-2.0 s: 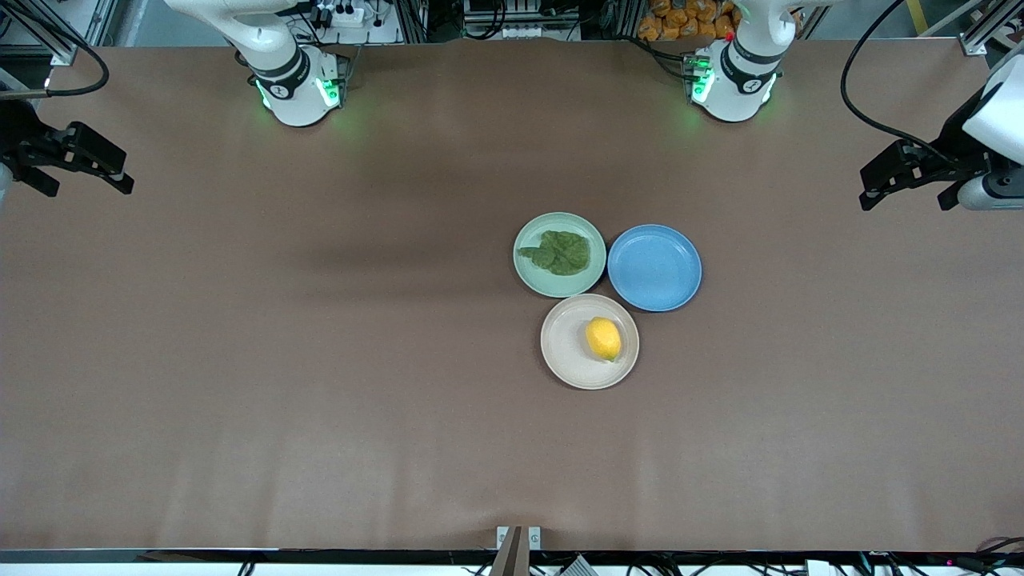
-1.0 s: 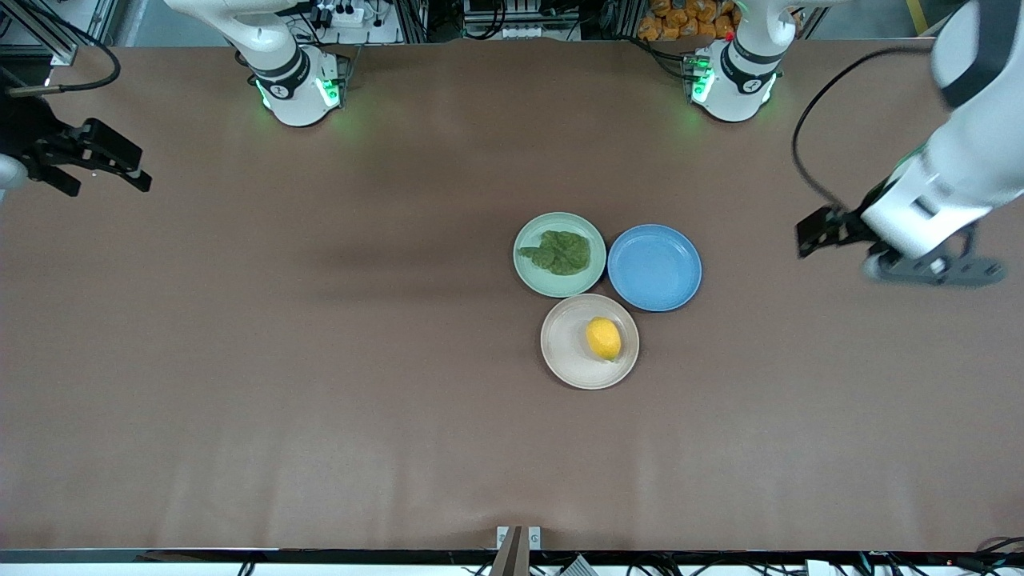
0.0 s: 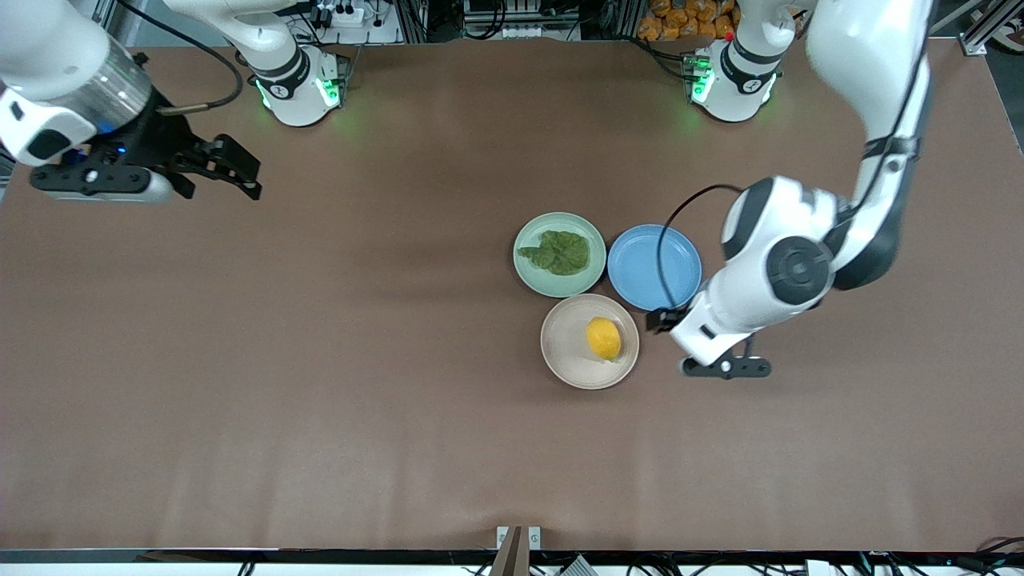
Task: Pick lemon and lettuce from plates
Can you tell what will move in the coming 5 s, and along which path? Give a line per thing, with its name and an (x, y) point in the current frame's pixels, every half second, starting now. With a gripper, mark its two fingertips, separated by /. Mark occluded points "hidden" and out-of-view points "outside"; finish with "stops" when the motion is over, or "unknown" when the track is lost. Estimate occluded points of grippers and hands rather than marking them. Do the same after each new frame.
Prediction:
yellow lemon: (603, 339) (603, 339) (603, 339) (603, 339) (603, 339) (616, 342) (653, 342) (694, 337) (735, 332) (758, 327) (790, 338)
green lettuce leaf: (557, 253) (557, 253) (557, 253) (557, 253) (557, 253) (557, 253) (557, 253) (557, 256) (558, 259) (526, 264) (392, 275)
robot's left gripper: (657, 329)/(707, 330) (592, 352)/(635, 338) (584, 350)/(625, 336) (579, 345)/(619, 332) (587, 346)/(615, 337) (596, 357)/(624, 348) (641, 359)/(670, 349) (676, 343)/(706, 336) (718, 334)/(748, 332) (742, 328)/(771, 329) (773, 337)/(803, 339)
robot's right gripper: (195, 193)/(256, 194) (263, 209)/(321, 211) (399, 218)/(451, 229) (489, 226)/(534, 239) (515, 230)/(555, 244) (528, 249)/(566, 264) (528, 256)/(563, 269) (546, 259)/(557, 262) (547, 267)/(549, 267) (507, 270)/(509, 270) (368, 285)/(370, 285)

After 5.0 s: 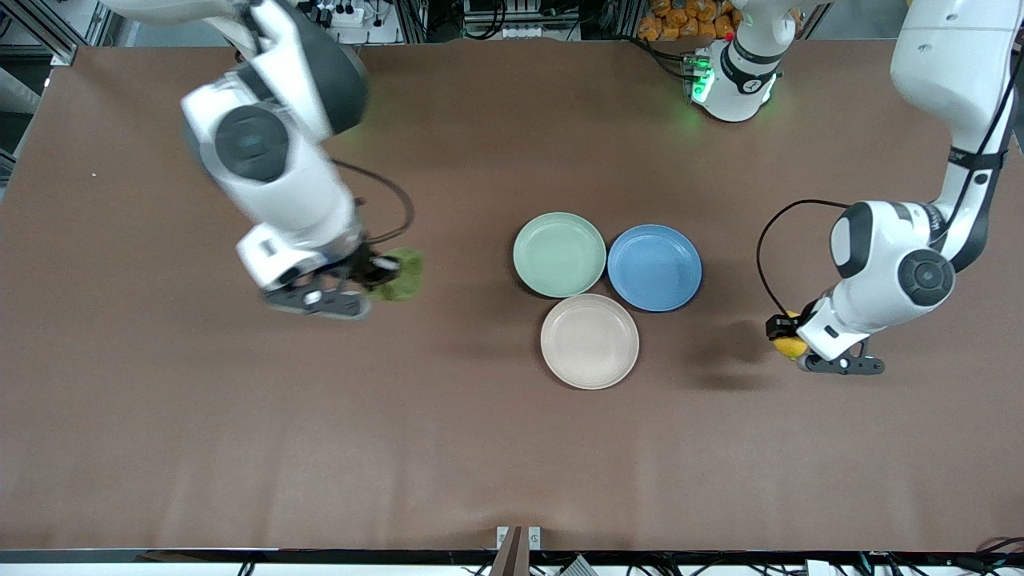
yellow lemon: (790, 338) (783, 335) (775, 332) stops
green lettuce leaf: (394, 275) (322, 291) (251, 307) (271, 316) (275, 319) stops
robot's left gripper: (772, 337)/(803, 338) (776, 332)/(808, 334) (765, 329)/(801, 332) (761, 337)/(807, 339) (745, 321)/(793, 321) (753, 277)/(801, 273) (785, 288)/(838, 284) (855, 281)/(916, 273) (871, 248)/(940, 247) (881, 210)/(955, 212) (886, 201)/(962, 204)
robot's right gripper: (371, 285)/(373, 285) (242, 309)/(245, 309) (219, 320)/(220, 320) (253, 326)/(257, 326) (221, 329)/(254, 328) (172, 309)/(223, 310) (126, 291)/(183, 293) (65, 258)/(134, 257) (32, 236)/(105, 233) (27, 217)/(100, 214) (26, 215)/(97, 211)

